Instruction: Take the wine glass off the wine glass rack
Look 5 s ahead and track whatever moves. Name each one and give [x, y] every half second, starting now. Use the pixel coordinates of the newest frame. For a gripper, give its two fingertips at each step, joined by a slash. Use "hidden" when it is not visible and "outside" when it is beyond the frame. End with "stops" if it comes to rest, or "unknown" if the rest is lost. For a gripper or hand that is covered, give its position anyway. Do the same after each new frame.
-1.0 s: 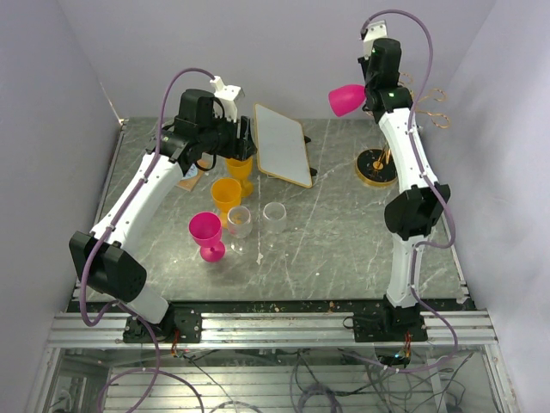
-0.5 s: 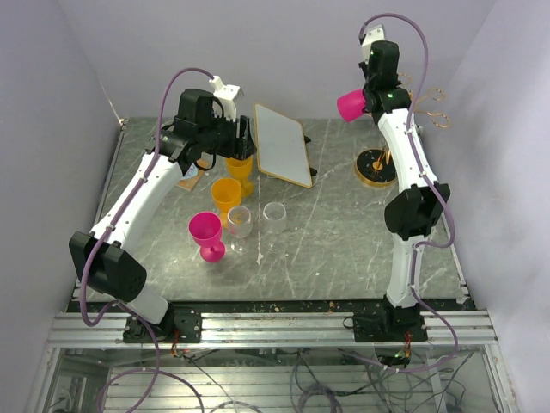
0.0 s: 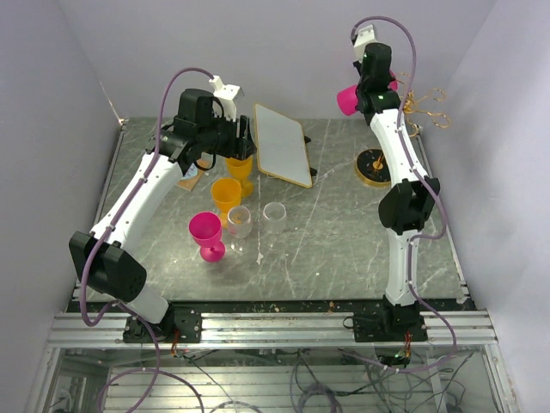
pink wine glass: [363, 94] [353, 75] [315, 71] [295, 128] [290, 144] [299, 166] [306, 181] [300, 194] [299, 201] [303, 194] [306, 192]
robot's left gripper: [239, 144]/[256, 150] [239, 145]/[256, 150] [235, 143]/[253, 146] [227, 141]/[242, 140] [269, 162]/[279, 161] [280, 173]/[280, 173] [290, 184]/[290, 184] [286, 193]/[286, 193] [286, 198]/[287, 199] [279, 190]/[294, 197] [277, 164]/[299, 173]
robot's right gripper: [384, 70]/[385, 70] [372, 50]/[373, 50] [350, 50]/[351, 50] [333, 113]/[334, 113] [326, 124]/[327, 124] [334, 146]/[354, 147] [361, 164]/[394, 169] [379, 166]/[414, 174] [377, 168]/[412, 174] [379, 163]/[414, 168] [371, 164]/[406, 162]

